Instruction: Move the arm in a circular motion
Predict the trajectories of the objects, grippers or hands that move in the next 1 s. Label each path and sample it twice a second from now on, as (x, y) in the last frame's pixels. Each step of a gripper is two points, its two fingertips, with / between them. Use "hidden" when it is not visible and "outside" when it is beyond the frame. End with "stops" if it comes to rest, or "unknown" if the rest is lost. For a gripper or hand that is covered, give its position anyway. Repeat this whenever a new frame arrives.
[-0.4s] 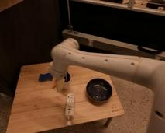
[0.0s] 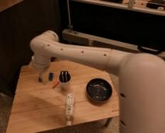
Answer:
robot's right gripper: (46, 83)/(32, 68) (43, 69)/(29, 54) (55, 55)/(44, 40)

